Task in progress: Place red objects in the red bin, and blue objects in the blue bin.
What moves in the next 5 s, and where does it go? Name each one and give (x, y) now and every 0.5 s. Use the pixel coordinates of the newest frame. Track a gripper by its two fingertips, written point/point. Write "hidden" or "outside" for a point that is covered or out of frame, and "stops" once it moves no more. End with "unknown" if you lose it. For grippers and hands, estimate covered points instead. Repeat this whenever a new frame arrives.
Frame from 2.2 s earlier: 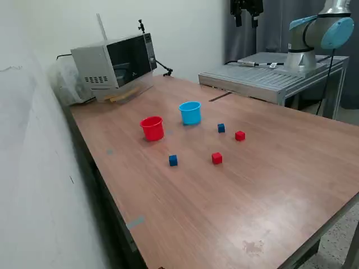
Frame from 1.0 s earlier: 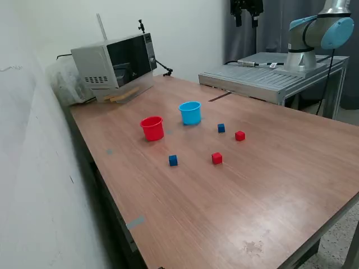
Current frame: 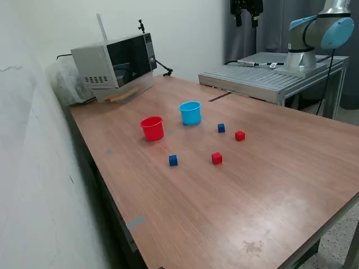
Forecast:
gripper: (239, 26)/(254, 27) (239, 26)/(254, 27) (239, 26)/(254, 27) (239, 26)/(254, 27) (240, 26)/(255, 27) (236, 23)/(252, 23) (228, 41)/(246, 40) (233, 74)/(256, 75) (233, 95)/(257, 95) (230, 110)/(254, 107) (220, 125)/(242, 120)

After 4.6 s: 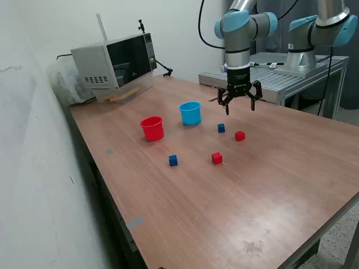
blue cube: (221, 128) (221, 128) (221, 128) (221, 127) (213, 119) (199, 103) hidden hidden hidden hidden hidden
gripper: (229, 114)/(252, 110) (216, 126)/(239, 121) (208, 127)/(230, 122) (223, 129)/(223, 129) (214, 121)/(214, 121) (195, 100)/(195, 100) (193, 96)/(193, 96) (192, 98)/(213, 96) (225, 104)/(249, 99) (253, 117)/(277, 108) (254, 132)/(274, 121)

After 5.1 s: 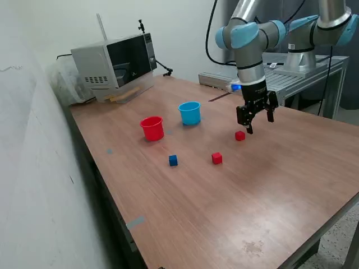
red cube: (240, 136) (240, 136) (240, 136) (240, 136) (240, 136) (240, 136) (240, 136) (224, 129) (196, 118) (170, 106) (162, 102)
gripper: (252, 133)/(271, 122) (247, 134)/(265, 123) (243, 133)/(262, 124) (235, 135)/(254, 126) (231, 137)/(251, 128) (229, 137)/(248, 128) (241, 136)/(241, 136) (238, 136)/(238, 136) (204, 123)/(204, 123) (169, 106)/(169, 106) (162, 102)/(162, 102)

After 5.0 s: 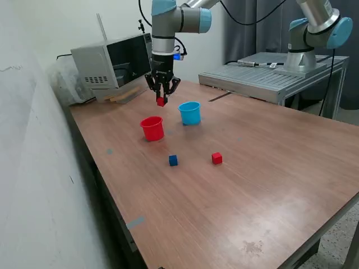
red cube: (162, 102) (149, 98) (146, 103) (149, 107) (150, 110) hidden hidden hidden hidden hidden hidden
gripper: (162, 102)/(162, 102) (149, 98)/(149, 98) (147, 103)/(147, 103) (149, 109)/(149, 109) (151, 111)/(151, 111) (147, 107)/(166, 112) (181, 110)/(207, 109) (218, 114)/(246, 108) (235, 124)/(260, 116) (221, 140)/(246, 131) (216, 152)/(241, 143)

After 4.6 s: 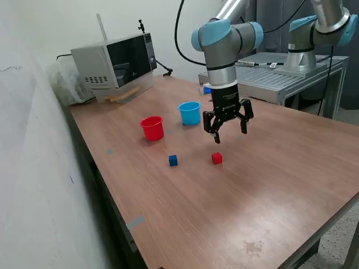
red cube: (217, 158) (217, 158) (217, 158) (217, 158) (216, 159) (208, 155) (188, 137) (168, 118) (164, 110) (161, 103) (152, 99)
gripper: (219, 143)/(244, 134) (215, 154)/(240, 144) (209, 157)/(233, 148) (206, 158)/(230, 149) (216, 158)/(216, 158) (210, 156)/(210, 156) (186, 136)/(186, 136) (167, 115)/(167, 115) (164, 109)/(164, 109) (164, 104)/(164, 104) (151, 96)/(151, 96)

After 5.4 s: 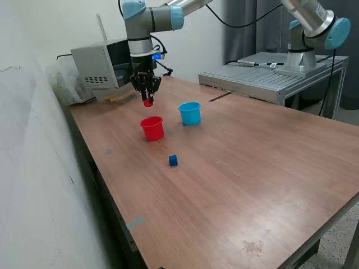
red cube: (148, 103) (146, 108) (148, 117) hidden hidden hidden hidden hidden hidden hidden hidden
gripper: (148, 102)/(148, 102) (146, 107)/(146, 107) (146, 110)/(146, 110) (140, 108)/(158, 111) (152, 120)/(176, 119) (164, 129)/(190, 123) (169, 143)/(194, 135) (167, 158)/(192, 150) (164, 162)/(189, 155) (161, 162)/(185, 155) (171, 161)/(171, 161)

